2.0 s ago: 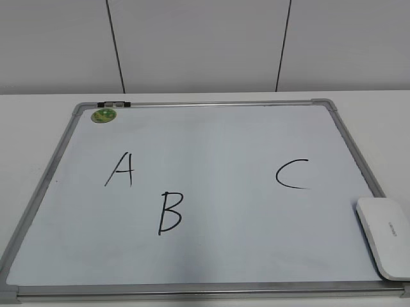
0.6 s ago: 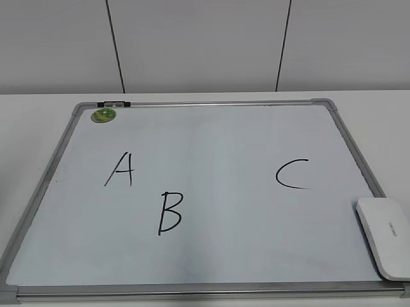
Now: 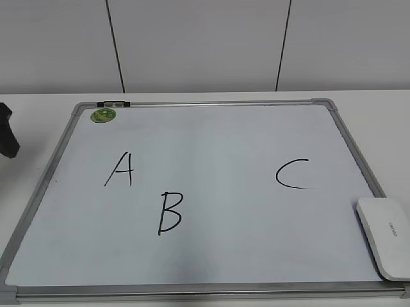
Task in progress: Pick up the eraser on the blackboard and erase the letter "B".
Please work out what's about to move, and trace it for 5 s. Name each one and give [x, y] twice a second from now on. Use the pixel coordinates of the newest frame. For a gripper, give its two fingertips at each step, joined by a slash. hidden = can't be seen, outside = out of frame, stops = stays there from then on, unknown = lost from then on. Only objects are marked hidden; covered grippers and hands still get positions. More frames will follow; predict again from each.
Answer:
robot's left gripper: outside/[22, 133] [28, 145]/[49, 144] [41, 163]/[58, 162] [51, 165]/[59, 164] [56, 165]/[57, 165] stops
robot's right gripper: outside outside outside outside outside outside outside outside [389, 227]/outside [373, 237]/outside [368, 242]/[405, 240]

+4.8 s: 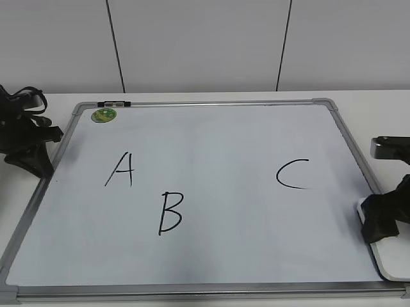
white board eraser: [388, 239] [388, 234] [375, 209] [282, 174] [249, 182] [218, 192] [196, 195] [168, 210] [146, 227] [158, 215] [193, 189]
robot's right gripper: [368, 241]/[405, 239] [369, 241]/[403, 240] [366, 209]/[401, 206] [263, 177]/[292, 164] [200, 194]/[226, 178] [186, 207]/[210, 191] [180, 199]/[203, 182] [151, 226]/[171, 200] [126, 251]/[147, 220] [139, 235]/[160, 206] [184, 195]/[205, 175]

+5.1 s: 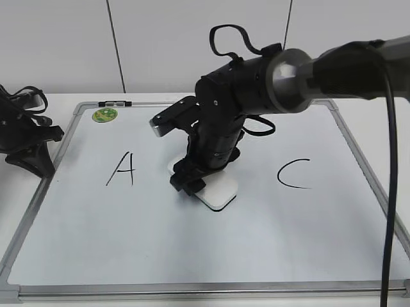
white board eraser: [203, 182] [234, 143] [322, 128] [360, 148] [354, 153] [352, 159] stops
robot's left gripper: [58, 164]/[60, 164] [58, 165]/[60, 164] [58, 165]/[60, 164] [58, 165]/[60, 164] [58, 165]/[60, 164] [58, 165]/[60, 164] [52, 160]/[62, 158] [21, 70]/[42, 68] outside outside outside
robot's right gripper: [192, 190]/[213, 171] [216, 150]/[238, 132] [302, 132]/[329, 123] [341, 149]/[371, 147] [334, 152]/[363, 152] [331, 160]/[362, 160] [336, 139]/[369, 139] [365, 113]/[403, 111] outside outside outside

